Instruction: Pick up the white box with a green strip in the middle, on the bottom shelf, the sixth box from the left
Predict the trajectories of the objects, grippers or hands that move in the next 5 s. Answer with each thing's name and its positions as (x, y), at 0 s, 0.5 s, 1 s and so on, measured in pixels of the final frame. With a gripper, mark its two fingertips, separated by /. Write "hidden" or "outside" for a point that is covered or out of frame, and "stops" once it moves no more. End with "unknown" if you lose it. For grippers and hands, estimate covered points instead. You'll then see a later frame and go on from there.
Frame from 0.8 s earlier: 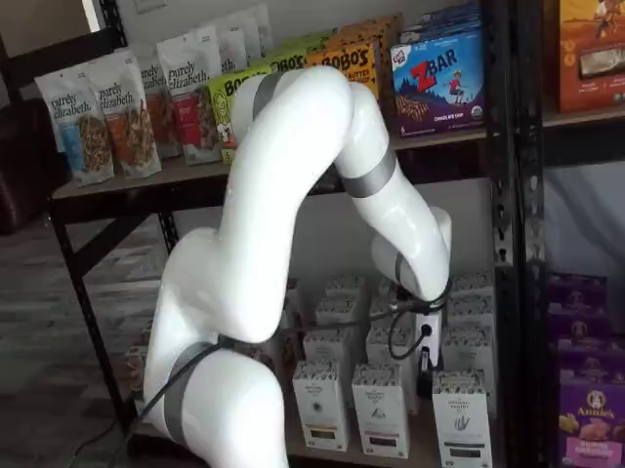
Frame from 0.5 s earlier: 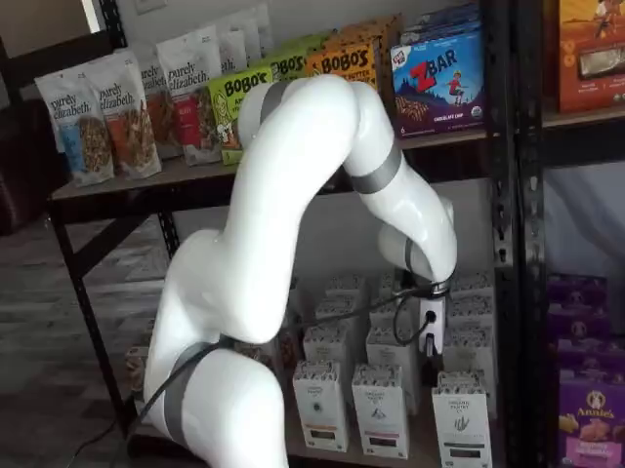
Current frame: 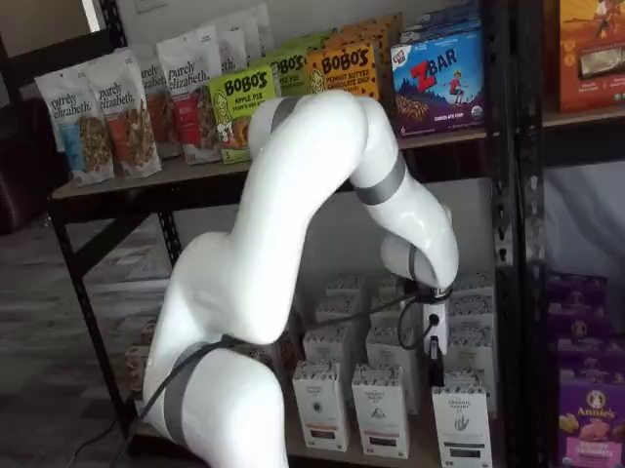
white box with green strip: (463, 422) (463, 422) (463, 422) (463, 422) (463, 422) (464, 422) (465, 421) (452, 423) (437, 426) (418, 422) (394, 408)
gripper: (436, 378)/(437, 346) (442, 386)/(442, 353) (445, 393)/(446, 361) (446, 404)/(447, 371) (447, 402)/(448, 374) (448, 400)/(448, 375) (450, 397)/(450, 378) (441, 406)/(442, 386) (422, 417)/(423, 397) (400, 405)/(402, 385) (375, 385)/(379, 365)

